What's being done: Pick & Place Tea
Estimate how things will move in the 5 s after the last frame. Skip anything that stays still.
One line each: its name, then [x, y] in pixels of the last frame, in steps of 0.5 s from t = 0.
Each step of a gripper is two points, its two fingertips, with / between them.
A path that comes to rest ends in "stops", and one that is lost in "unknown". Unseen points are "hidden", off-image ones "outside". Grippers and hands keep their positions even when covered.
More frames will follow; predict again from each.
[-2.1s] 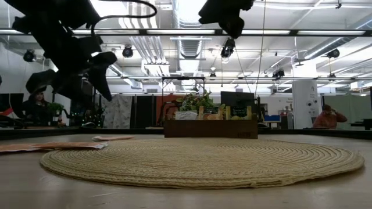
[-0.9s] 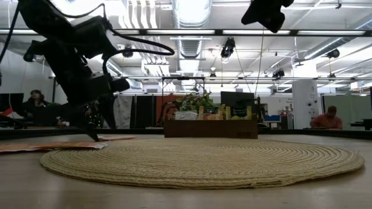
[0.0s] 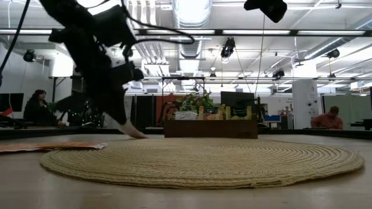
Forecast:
white and orange Tazo tea packet: [131, 130] [151, 110] [170, 90] [185, 78] [183, 100] [179, 116] stops
robot's left gripper: [124, 121]/[124, 121] [163, 58]/[163, 58] [179, 44]/[179, 44] [183, 61]/[183, 61] [182, 81]/[182, 81] [181, 85]/[181, 85] [178, 64]/[177, 63] [176, 70]/[171, 66] [174, 90]/[169, 90] [176, 99]/[170, 101] [174, 107]/[170, 110]
robot's right gripper: [244, 9]/[244, 9] outside outside stops

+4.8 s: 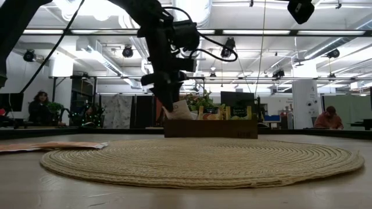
white and orange Tazo tea packet: [179, 116] [180, 115] [182, 112] [177, 110] [180, 99] [179, 94] [182, 99] [177, 105] [178, 111] [179, 117] [180, 123]
robot's left gripper: [176, 105]/[170, 108] [174, 107]/[174, 107] [177, 102]/[177, 102] [170, 101]/[170, 101] [176, 87]/[176, 87] [174, 85]/[174, 85] [174, 90]/[174, 90] [171, 96]/[171, 96] [171, 106]/[171, 106] stops

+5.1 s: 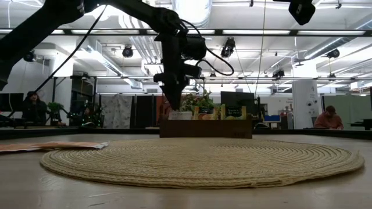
robot's left gripper: [174, 105]/[172, 106] [180, 86]/[179, 86] [179, 62]/[179, 62] [155, 36]/[155, 36] [112, 18]/[112, 18] [58, 14]/[58, 14] [38, 40]/[38, 40] [46, 80]/[46, 80] [19, 93]/outside [18, 98]/outside [66, 100]/[54, 103]
robot's right gripper: outside outside outside [263, 11]/[263, 11] [246, 5]/[246, 5] [238, 7]/[238, 7] [238, 9]/[238, 9] [238, 9]/[238, 9] [239, 8]/[239, 8] [240, 7]/[240, 7] [242, 3]/[241, 3]

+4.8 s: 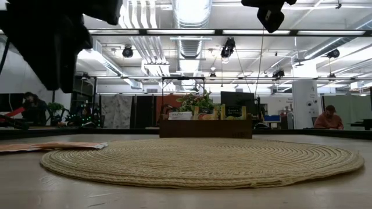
white and orange Tazo tea packet: [70, 145] [70, 145] [70, 145] [70, 145] [70, 145] [73, 140] [88, 104] [116, 64] [145, 25] hidden hidden
robot's left gripper: [61, 86]/[47, 83] [58, 122]/[42, 133] [56, 132]/[40, 146] [53, 138]/[36, 154] [55, 140]/[40, 154] [51, 145]/[50, 146] [63, 113]/[63, 113] [126, 25]/[126, 25] [151, 5]/[151, 5] outside outside
robot's right gripper: [241, 3]/[241, 3] [241, 3]/[241, 3] [241, 3]/[241, 4] [241, 5]/[241, 5] [240, 5]/[240, 5] [240, 5]/[240, 5] [240, 3]/[240, 3] [240, 3]/[240, 3] outside outside outside

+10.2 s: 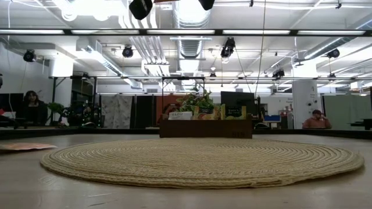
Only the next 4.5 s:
white and orange Tazo tea packet: [165, 0] [166, 1] [175, 27] [178, 61] [180, 94] [181, 103] [181, 108] [181, 108] [179, 111] [177, 113]
robot's left gripper: outside outside [168, 12]/[168, 12] [181, 55]/[181, 55] [177, 78]/[177, 78] [178, 90]/[178, 90] [178, 98]/[178, 98] [177, 96]/[177, 96] [174, 101]/[174, 101] [174, 102]/[174, 102]

